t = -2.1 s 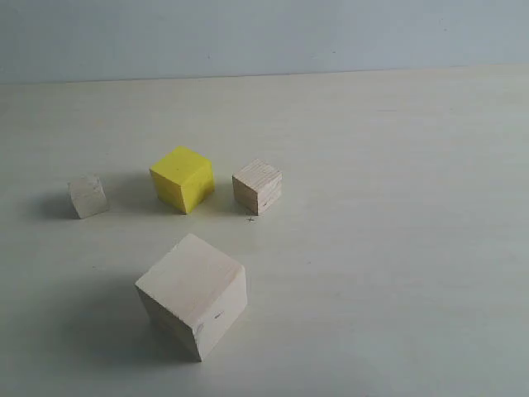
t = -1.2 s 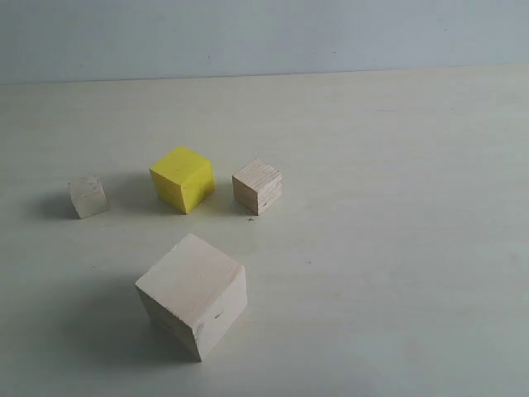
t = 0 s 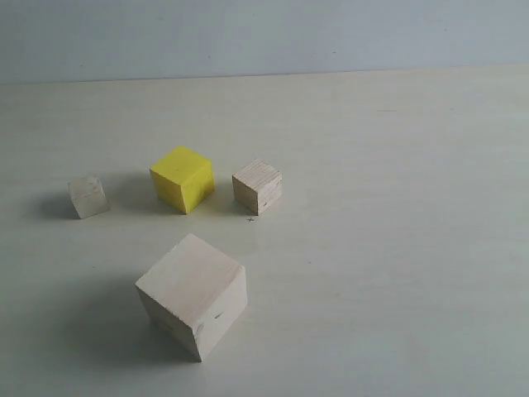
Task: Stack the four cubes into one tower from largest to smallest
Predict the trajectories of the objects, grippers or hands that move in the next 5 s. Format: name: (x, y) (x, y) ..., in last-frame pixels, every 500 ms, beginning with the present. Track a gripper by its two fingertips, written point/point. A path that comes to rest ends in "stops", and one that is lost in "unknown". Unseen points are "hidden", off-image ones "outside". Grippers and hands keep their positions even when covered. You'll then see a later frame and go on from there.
large wooden cube: (193, 295) (193, 295) (193, 295) (193, 295) (193, 295) (193, 295) (193, 295) (193, 295) (193, 295) (199, 290) (212, 259)
robot's left gripper: outside outside outside (9, 58)/(9, 59) (11, 1)/(11, 1) (57, 140)/(96, 151) (51, 236)/(75, 241) (105, 332)/(105, 332) (153, 342)/(154, 343) (188, 336)/(189, 336) (214, 291)/(214, 291)
robot's right gripper: outside outside (401, 88)/(402, 88) (368, 139)/(368, 139) (371, 129)/(371, 128) (378, 117)/(378, 117) (337, 50)/(338, 50) (328, 55)/(329, 55) (331, 53)/(331, 53) stops

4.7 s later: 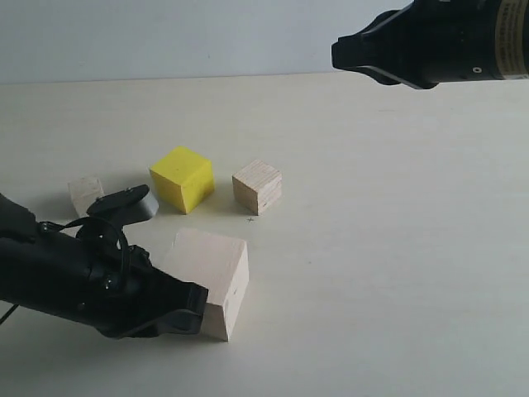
large wooden cube: (205, 282) (216, 244) (219, 235) stops
robot's left gripper: (199, 325)/(199, 325) (224, 272)/(224, 272) (228, 256)/(228, 256) (193, 142)/(193, 142) (97, 120)/(98, 120) (97, 122)/(97, 122) (92, 117)/(93, 117) (46, 114)/(47, 114) (28, 90)/(29, 90) (26, 85)/(27, 85) (26, 85)/(27, 85)
robot's right gripper: (332, 52)/(332, 52) (332, 52)/(332, 52) (329, 54)/(330, 54) (285, 46)/(286, 46) (253, 48)/(254, 47) outside outside outside outside outside outside

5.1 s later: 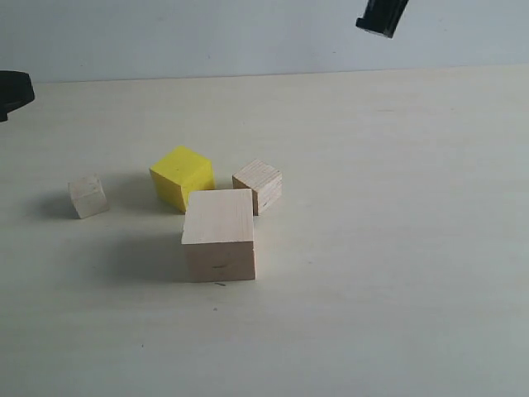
medium wooden cube: (257, 187) (257, 187) (257, 187) (257, 187) (257, 187) (257, 187) (257, 187) (257, 187) (273, 176) (292, 163) (307, 154)
robot's left gripper: (26, 85)/(27, 85) (26, 85)/(27, 85) (26, 85)/(27, 85) (28, 88)/(29, 88) (32, 94)/(32, 94) (34, 99)/(35, 99) (38, 105)/(38, 105) (38, 106)/(39, 106) (38, 106)/(38, 106) (41, 112)/(41, 113) (41, 114)/(42, 114)
robot's right gripper: outside outside outside (296, 22)/(296, 22) (190, 98)/(213, 80) (179, 126)/(206, 101) (240, 137)/(241, 137) (228, 170)/(228, 170) (235, 191)/(235, 191) (279, 173)/(279, 172) (286, 155)/(292, 151)

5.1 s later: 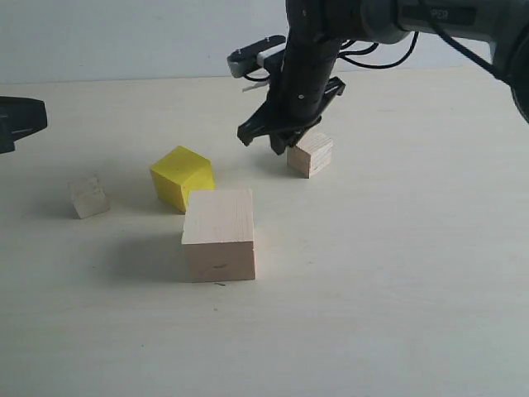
yellow cube: (183, 179) (183, 179) (183, 179) (183, 179) (183, 179) (193, 145) (207, 96) (221, 76) (234, 143) (230, 174) (222, 179)
robot's right gripper: (271, 152)/(285, 144) (181, 126)/(216, 110) (150, 155)/(183, 131) (154, 174)/(190, 145) (166, 188)/(195, 163) (175, 152)/(202, 124) (192, 111)/(213, 77) (220, 94)/(239, 58) (233, 176)/(234, 133) (222, 192)/(219, 150) (219, 196)/(218, 155)

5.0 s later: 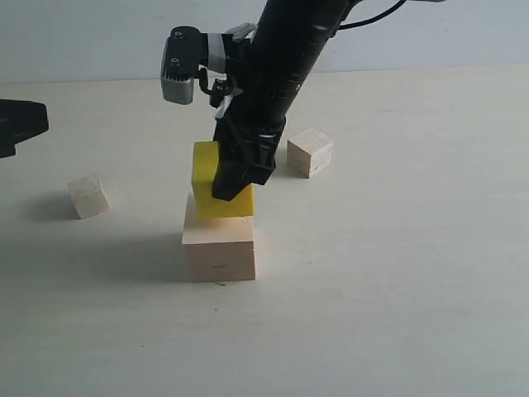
yellow cube: (222, 179) (219, 196) stops
robot's left gripper: (42, 117)/(43, 117) (42, 117)/(43, 117) (41, 117)/(42, 117) (41, 118)/(42, 118) (41, 118)/(42, 118) (40, 118)/(41, 118) (43, 123)/(43, 123) (49, 139)/(50, 140) stops
robot's right gripper: (219, 196)/(218, 155) (215, 210)/(215, 171) (213, 215)/(213, 176) (211, 213)/(211, 172) (203, 219)/(208, 168) (187, 165)/(203, 111) (295, 44)/outside (287, 135)/(328, 98) (284, 142)/(326, 108) (283, 163)/(324, 132) (286, 166)/(321, 135)

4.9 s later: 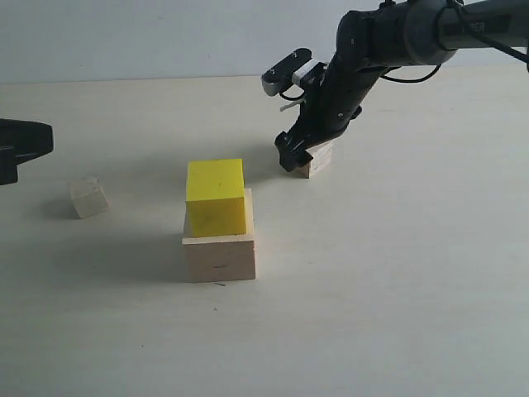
medium wooden cube: (310, 152) (312, 119) (315, 85) (266, 87) (229, 106) (219, 136) (215, 141) (215, 146) (216, 150) (213, 153) (210, 158)
robot's right gripper: (285, 167)/(322, 134) (294, 162)/(317, 143) (295, 92)/(315, 63) (257, 95)/(260, 61) (211, 132)/(214, 92) (212, 157)/(210, 117) (204, 158)/(203, 118) (206, 167)/(205, 128) (207, 168)/(206, 130) (199, 173)/(199, 124) (202, 173)/(203, 123)

